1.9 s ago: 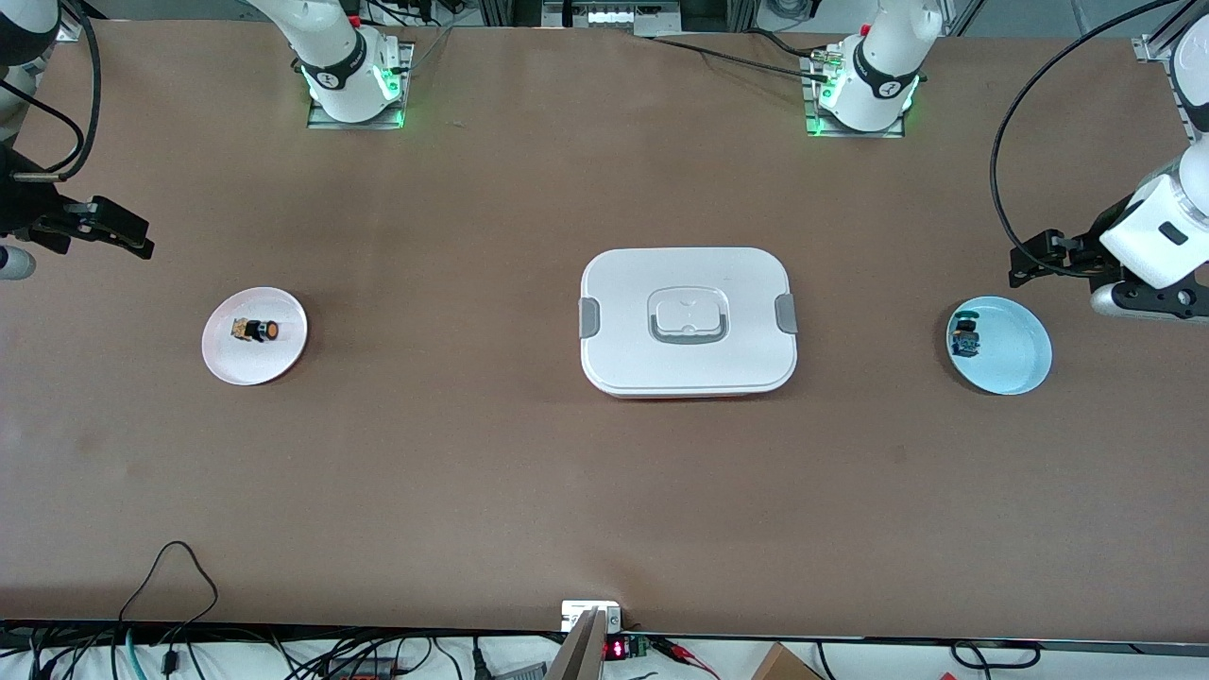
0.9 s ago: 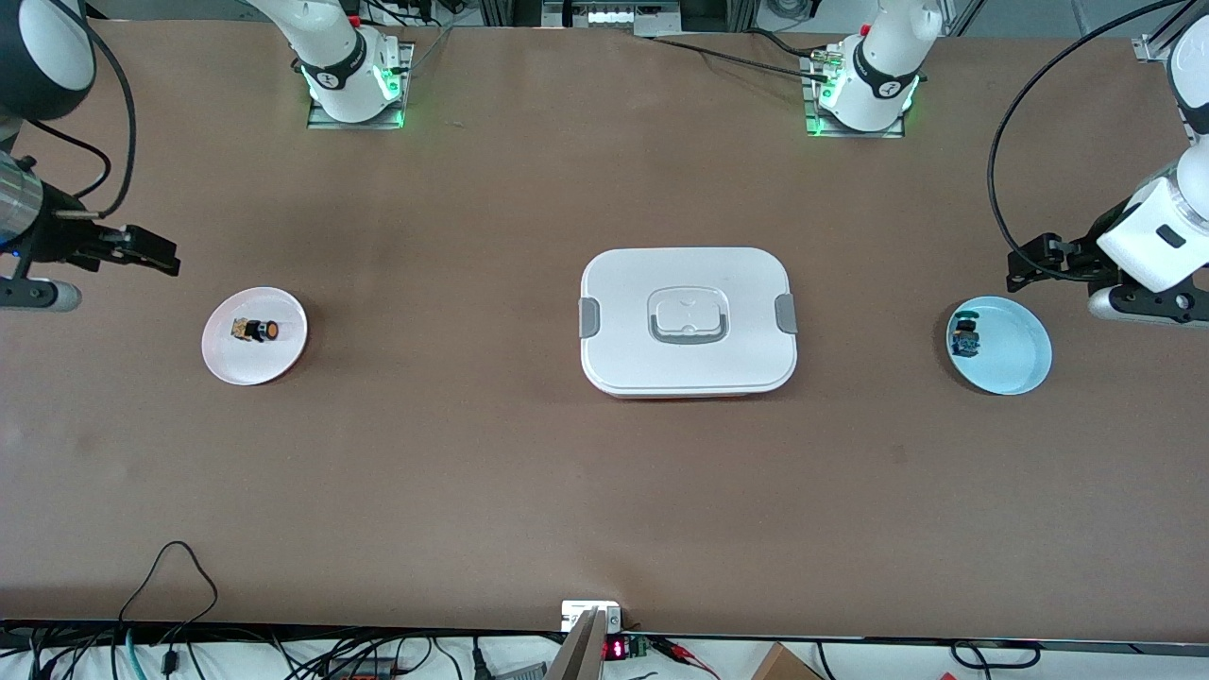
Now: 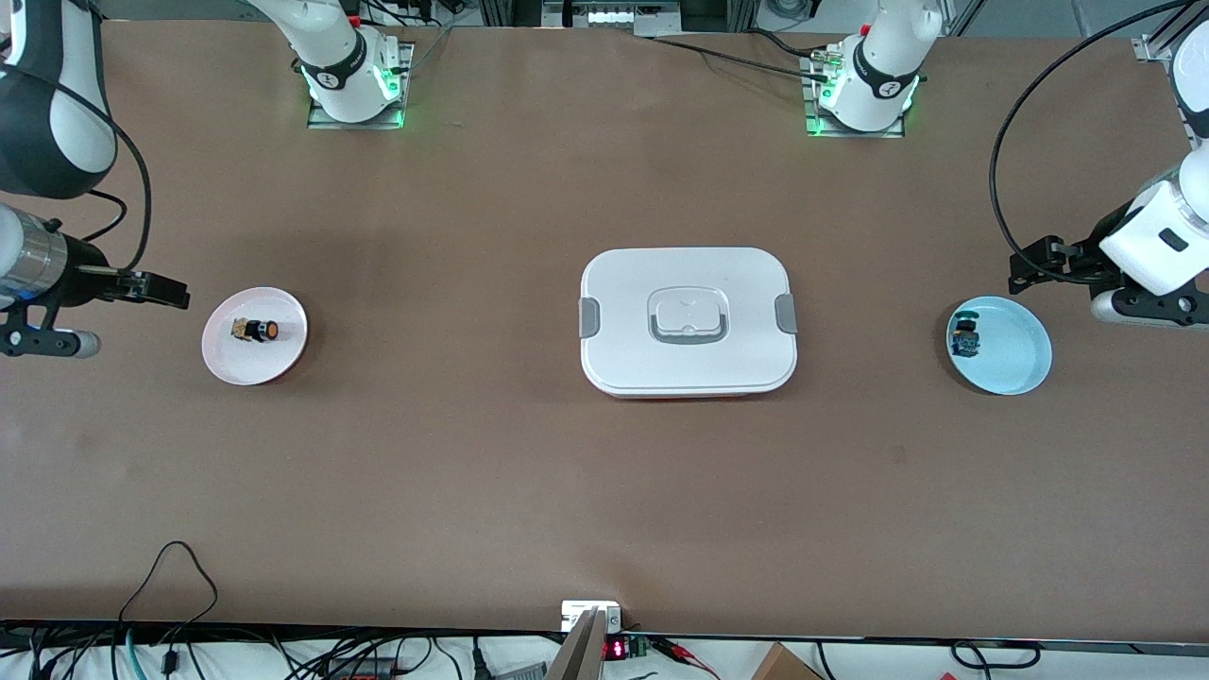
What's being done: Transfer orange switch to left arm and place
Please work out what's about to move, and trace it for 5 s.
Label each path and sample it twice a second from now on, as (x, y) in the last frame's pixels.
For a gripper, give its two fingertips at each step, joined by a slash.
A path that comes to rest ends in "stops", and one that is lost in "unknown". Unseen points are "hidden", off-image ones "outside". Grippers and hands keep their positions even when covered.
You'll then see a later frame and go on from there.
orange and black switch: (255, 329) (255, 329) (255, 329) (255, 329) (255, 329) (255, 329) (255, 329) (255, 329) (252, 330) (238, 329) (231, 314)
robot's right gripper: (115, 294)/(183, 301) (138, 315)/(202, 322) (160, 330)/(217, 338) (199, 326)/(250, 333) (219, 325)/(267, 331) (228, 321)/(276, 326) (229, 320)/(275, 324) (238, 323)/(274, 325) (244, 325)/(280, 325) (223, 328)/(263, 327) (213, 319)/(258, 313)

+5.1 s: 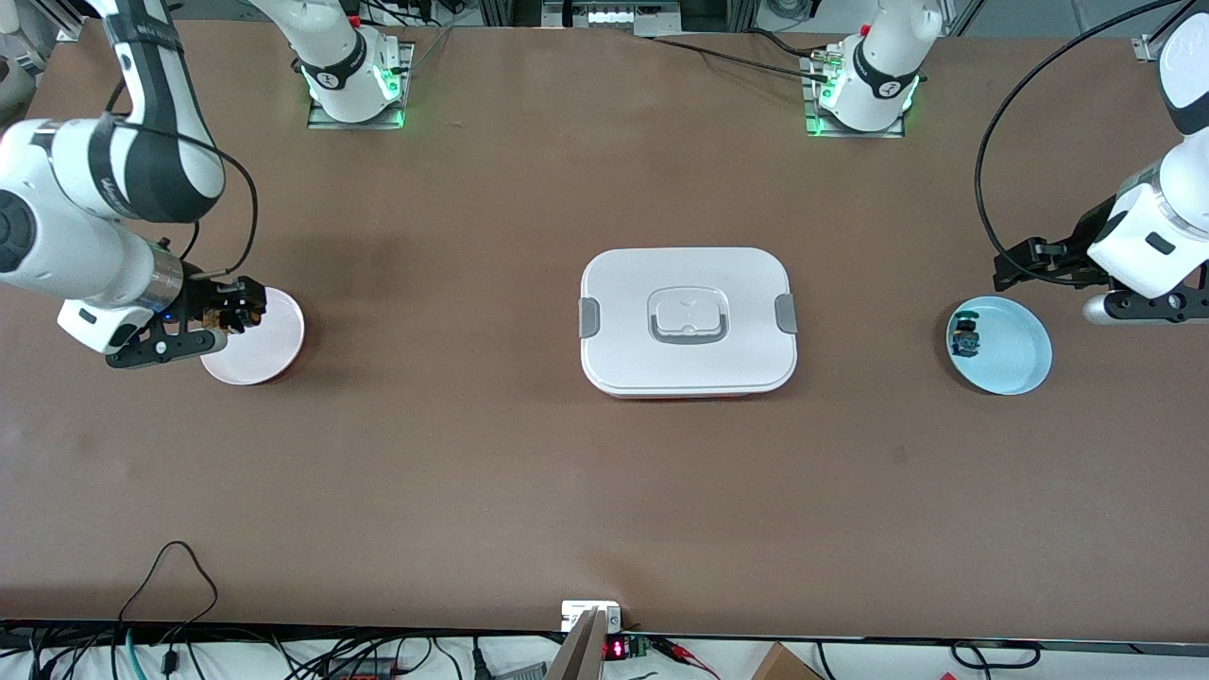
orange and black switch: (230, 312) (267, 319) (349, 295) (426, 285) (503, 276) (568, 268) (605, 258) (642, 248) (648, 244) (650, 242) (661, 244)
robot's left gripper: (998, 284)/(1071, 283) (998, 284)/(1071, 283) (998, 284)/(1071, 283) (1000, 285)/(1072, 283) (990, 283)/(1061, 283) (912, 232)/(962, 243) (793, 229)/(805, 239) (675, 251)/(694, 249) (650, 259)/(668, 252) (641, 253)/(651, 250) (644, 251)/(653, 248)
robot's right gripper: (214, 317)/(259, 308) (255, 323)/(298, 299) (331, 311)/(365, 269) (436, 317)/(455, 262) (510, 308)/(516, 248) (585, 301)/(589, 241) (650, 280)/(652, 221) (660, 278)/(663, 218) (664, 274)/(667, 214) stops

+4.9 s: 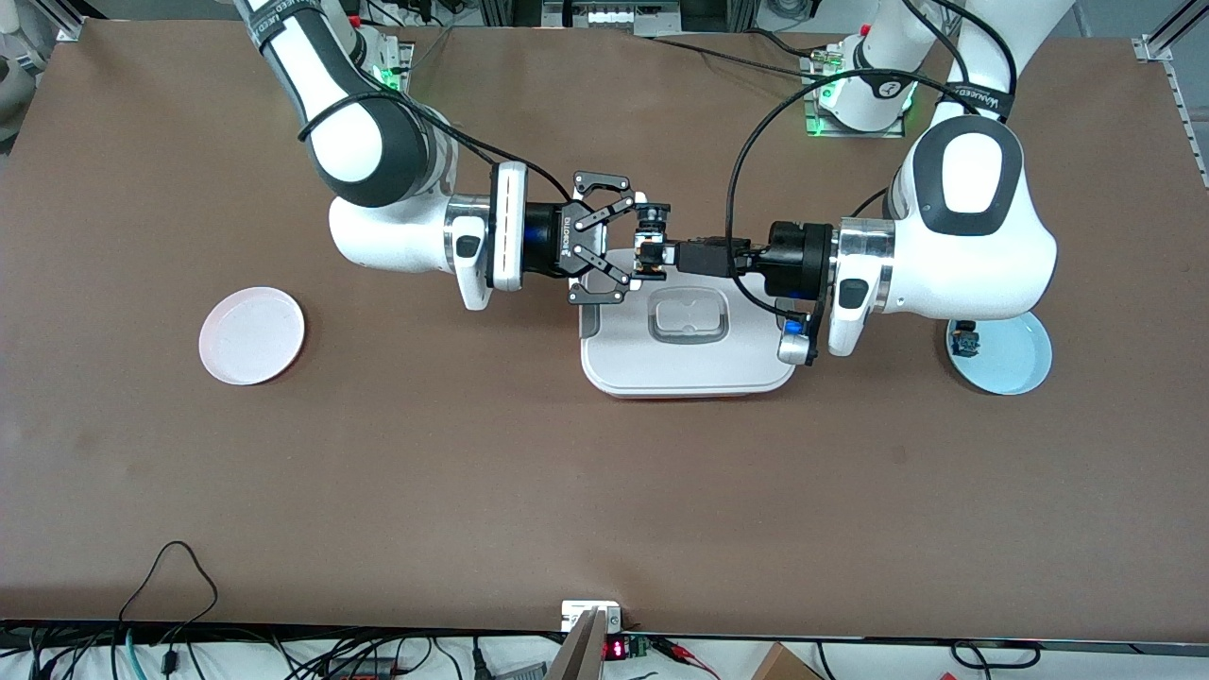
orange and black switch: (650, 242) (690, 249) (817, 253) (935, 290) (1020, 326) (1032, 347) (1027, 356) stops
robot's left gripper: (642, 252)/(651, 249) (682, 261)/(690, 257) (804, 262)/(818, 261) (940, 285)/(967, 283) (1006, 333)/(1033, 334) (1020, 355)/(1045, 356) (1015, 364)/(1039, 366) (1011, 362)/(1036, 364) (1004, 355)/(1027, 357) (999, 354)/(1043, 357) (1027, 368)/(1088, 373)
robot's right gripper: (667, 272)/(670, 211) (663, 275)/(667, 195) (616, 294)/(622, 214) (516, 310)/(512, 233) (442, 291)/(436, 221) (391, 274)/(409, 225) (314, 264)/(361, 246) (224, 246)/(287, 240) (167, 247)/(236, 248) (112, 287)/(181, 296) (118, 282)/(186, 291)

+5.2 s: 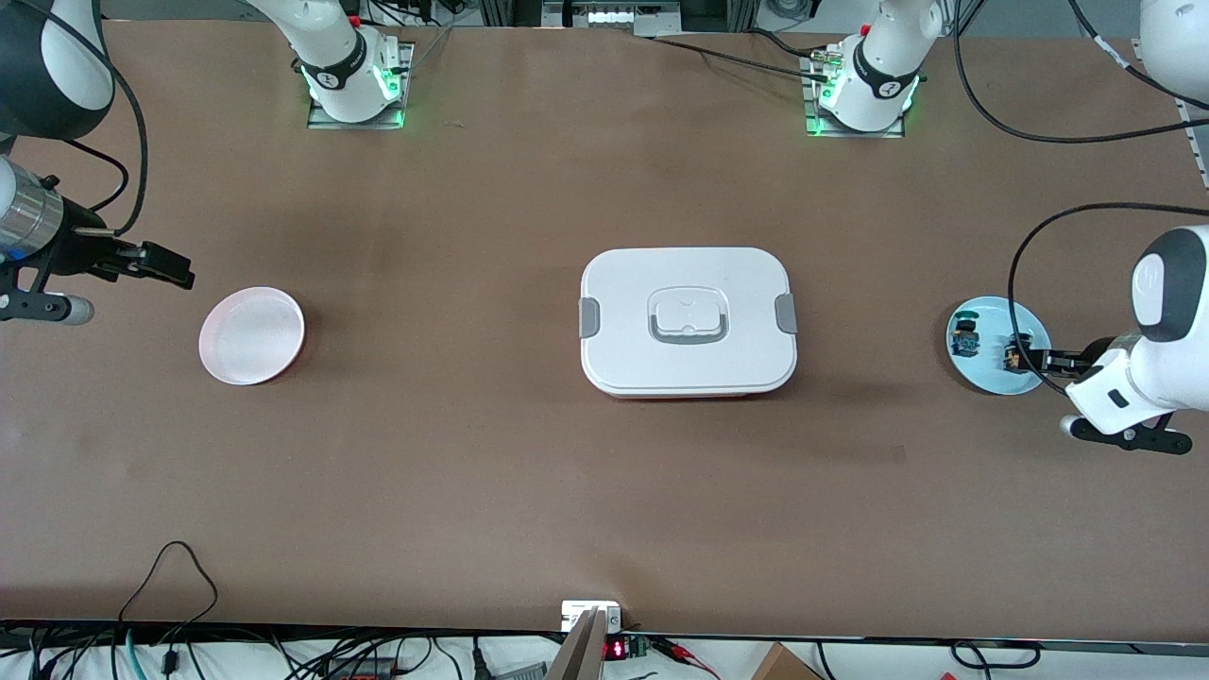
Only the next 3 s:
robot's left gripper: (1027, 364)/(1094, 372) (1021, 340)/(1095, 354) (1008, 304)/(1084, 318) (978, 271)/(1049, 275) (971, 253)/(1042, 252) (990, 260)/(1062, 257) (999, 262)/(1072, 259)
robot's right gripper: (119, 275)/(187, 282) (121, 274)/(189, 276) (102, 274)/(174, 276) (92, 265)/(165, 267) (85, 261)/(160, 263) (82, 258)/(157, 260) (76, 255)/(152, 258)

